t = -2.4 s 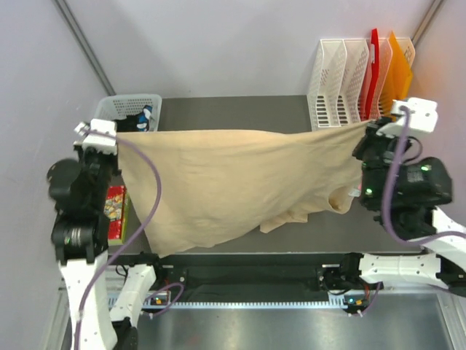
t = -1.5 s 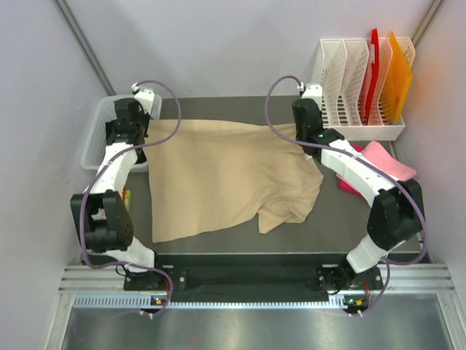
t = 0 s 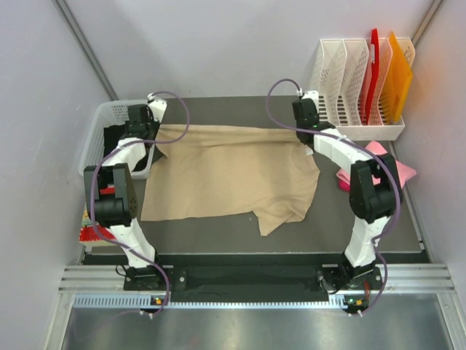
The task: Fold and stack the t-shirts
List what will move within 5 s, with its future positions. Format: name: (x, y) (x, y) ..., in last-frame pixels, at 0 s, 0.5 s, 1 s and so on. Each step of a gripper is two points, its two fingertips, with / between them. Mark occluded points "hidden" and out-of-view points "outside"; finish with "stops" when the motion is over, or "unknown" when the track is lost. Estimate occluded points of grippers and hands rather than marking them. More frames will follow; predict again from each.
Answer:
tan t-shirt: (233, 174) (233, 175) (233, 177) (234, 176) (239, 176) (247, 180) (254, 185) (246, 189) (247, 196) (249, 201) (249, 202)
robot's left gripper: (148, 132)/(148, 132) (152, 131)/(152, 131) (157, 138)/(157, 138) (159, 134)/(159, 134) (100, 115)/(100, 115) (139, 121)/(139, 121) (151, 127)/(151, 127) (157, 131)/(157, 131) (159, 148)/(159, 148) (162, 171)/(162, 171) (158, 174)/(161, 176)
robot's right gripper: (310, 130)/(310, 130) (315, 134)/(315, 134) (320, 135)/(320, 135) (324, 131)/(324, 131) (374, 116)/(374, 116) (396, 79)/(396, 79) (329, 123)/(329, 123) (329, 126)/(329, 126) (329, 147)/(329, 147) (323, 168)/(329, 169) (319, 149)/(328, 151)

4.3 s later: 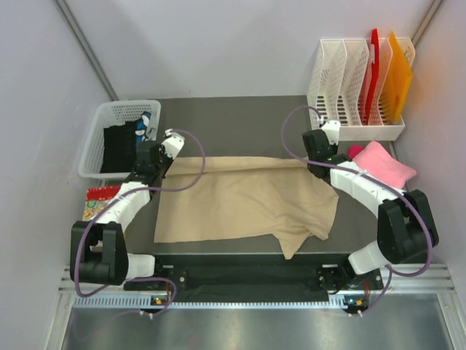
robot's left gripper: (160, 161)/(160, 161) (160, 176)/(162, 177) (161, 176)/(164, 177) (176, 168)/(178, 169) (183, 168)/(184, 168) (181, 171)/(182, 171) (179, 171)/(180, 171) stops
robot's right gripper: (327, 158)/(328, 158) (323, 165)/(332, 167) (305, 152)/(314, 153) (296, 150)/(305, 150) (268, 150)/(277, 149) (262, 163)/(269, 162) (261, 179)/(268, 178) (266, 187)/(274, 186) (272, 156)/(281, 156) (269, 157)/(275, 157) (270, 165)/(276, 165)

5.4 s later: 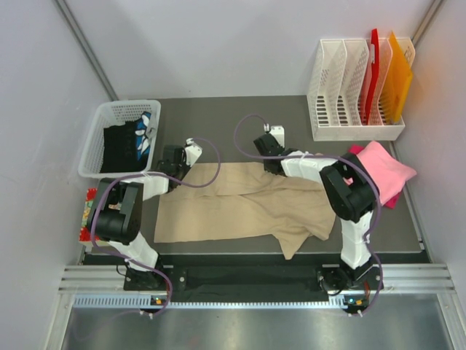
robot's right gripper: (274, 165)/(274, 165) (281, 165)/(281, 165) (287, 177)/(287, 177) (287, 199)/(287, 199) (282, 202)/(293, 202) (294, 163)/(304, 164) (297, 163)/(304, 164) (301, 165)/(301, 165) (311, 178)/(311, 178) (302, 203)/(310, 204) (302, 162)/(314, 165)

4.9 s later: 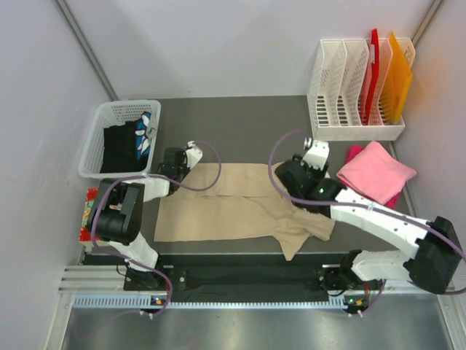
tan t-shirt: (250, 202) (250, 202) (250, 202) (250, 201) (249, 200) (249, 200) (248, 199) (246, 195) (246, 191) stops
robot's left gripper: (174, 173)/(174, 173) (171, 171)/(171, 171) (171, 168)/(171, 168) (170, 167)/(170, 167) (170, 162)/(170, 162) (170, 162)/(170, 162) (169, 162)/(169, 162) (168, 158)/(168, 158) (167, 156)/(167, 156) (154, 167)/(157, 169) (157, 211)/(159, 213)
robot's right gripper: (299, 170)/(312, 174) (310, 163)/(319, 165) (311, 164)/(318, 165) (321, 159)/(329, 161) (323, 144)/(331, 147) (305, 153)/(312, 155) (301, 163)/(307, 164) (301, 163)/(306, 164) (303, 156)/(312, 157) (300, 172)/(314, 175) (290, 226)/(307, 228)

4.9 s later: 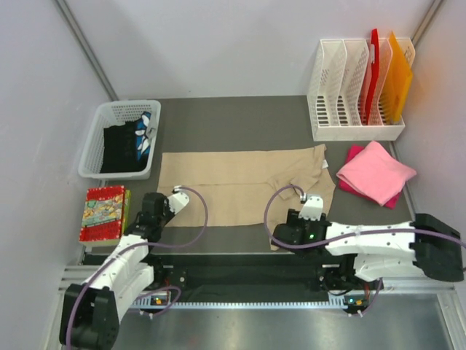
tan t-shirt: (246, 190) (248, 190) (248, 190) (248, 190) (249, 193) (251, 198) (251, 199) (251, 199) (251, 199) (251, 199) (253, 203)
robot's left gripper: (157, 212)/(159, 215) (156, 203)/(159, 205) (157, 204)/(158, 204) (157, 204)/(157, 204) (156, 204)/(156, 204) (153, 202)/(157, 204) (158, 222)/(162, 226) (156, 229)/(160, 233) (155, 231)/(160, 237) (157, 230)/(157, 230) (154, 224)/(154, 224)
robot's right gripper: (293, 224)/(309, 227) (289, 232)/(307, 236) (285, 233)/(294, 235) (281, 229)/(293, 232) (287, 235)/(288, 235) (291, 239)/(292, 239) (294, 240)/(295, 240) stops

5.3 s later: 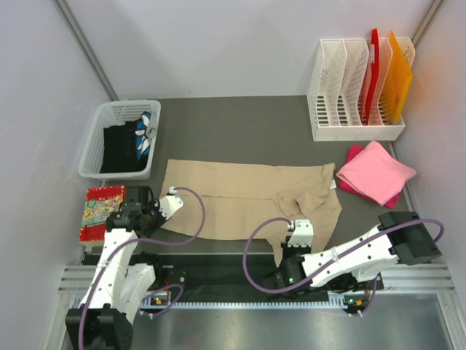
tan t-shirt: (253, 205) (255, 201) (254, 192) stops
robot's left gripper: (154, 225)/(154, 225) (155, 214)/(155, 214) (158, 192)/(158, 192) (163, 180)/(163, 180) (168, 179)/(168, 179) (156, 164)/(173, 178) (174, 179)/(188, 197) (179, 171)/(192, 188) (178, 180)/(191, 197) (181, 163)/(196, 177) (180, 162)/(195, 175)
robot's right gripper: (290, 246)/(291, 246) (293, 235)/(294, 235) (301, 219)/(301, 219) (301, 208)/(301, 208) (302, 199)/(302, 199) (294, 193)/(295, 193) (291, 176)/(304, 179) (294, 186)/(308, 189) (286, 195)/(298, 197) (283, 202)/(294, 203) (274, 197)/(285, 198)

